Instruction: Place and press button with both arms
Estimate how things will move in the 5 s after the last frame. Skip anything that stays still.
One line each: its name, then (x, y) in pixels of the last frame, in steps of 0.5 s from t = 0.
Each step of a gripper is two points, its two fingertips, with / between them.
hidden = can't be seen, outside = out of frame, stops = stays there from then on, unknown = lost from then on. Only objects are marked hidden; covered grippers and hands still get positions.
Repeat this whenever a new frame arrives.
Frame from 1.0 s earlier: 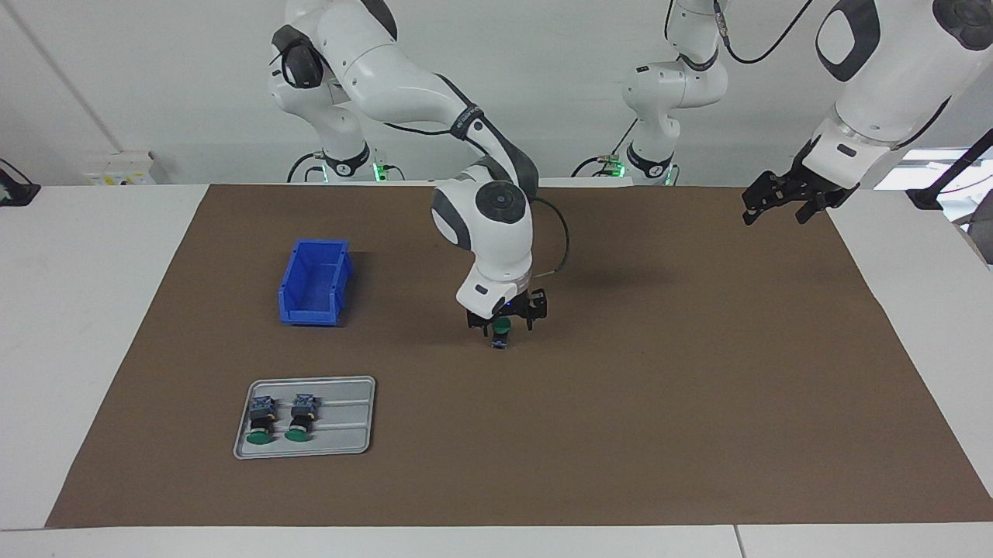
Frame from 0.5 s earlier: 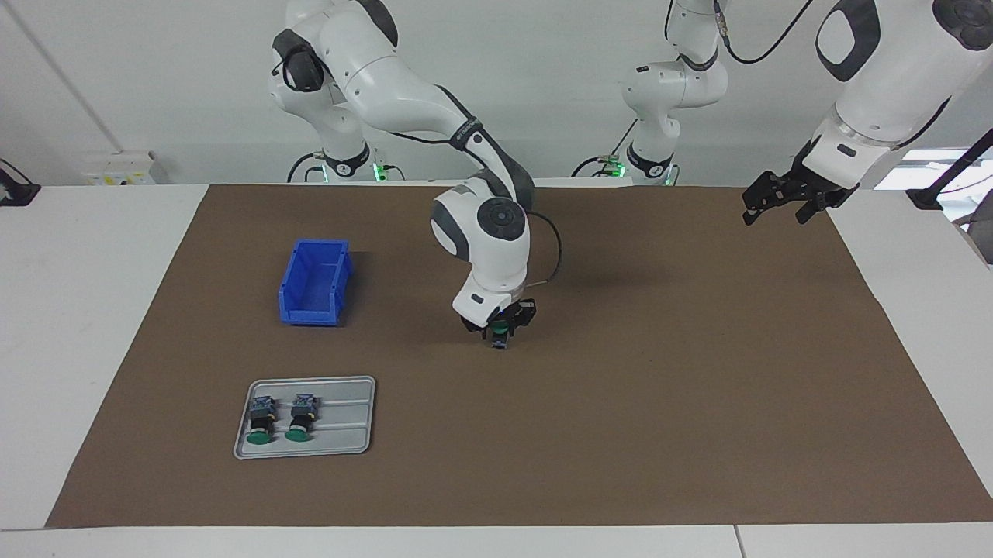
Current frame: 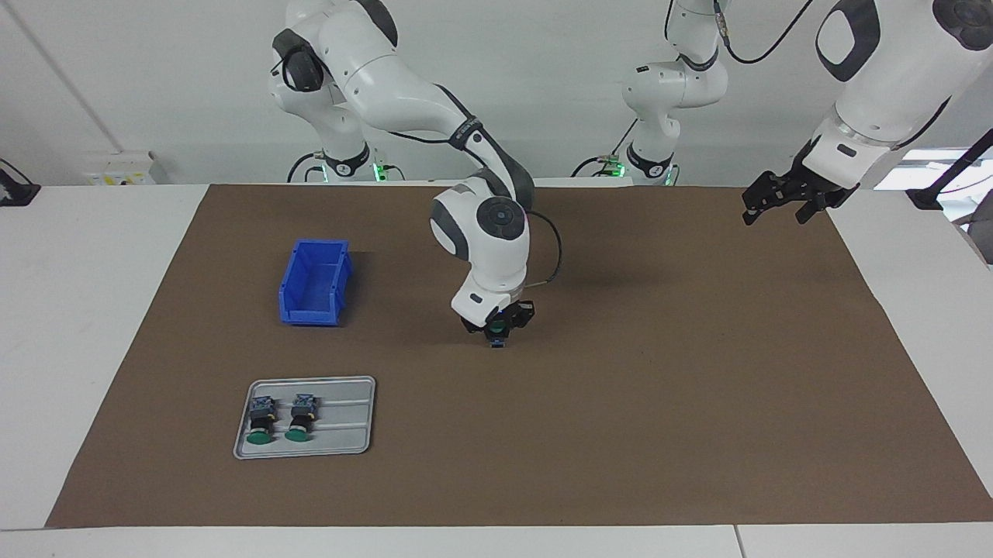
green push button: (498, 333) (417, 305) (339, 277) (302, 244) (302, 247) (307, 264) (309, 277) (316, 281) (322, 277) stops
robot's right gripper: (488, 337)/(504, 336) (417, 321)/(435, 323) (327, 272)/(346, 278) (269, 227)/(286, 235) (294, 248)/(311, 251) (296, 262)/(314, 262) (298, 277)/(315, 276) (304, 286)/(321, 285) (296, 285)/(328, 283) (288, 276)/(323, 274) (256, 236)/(306, 236)

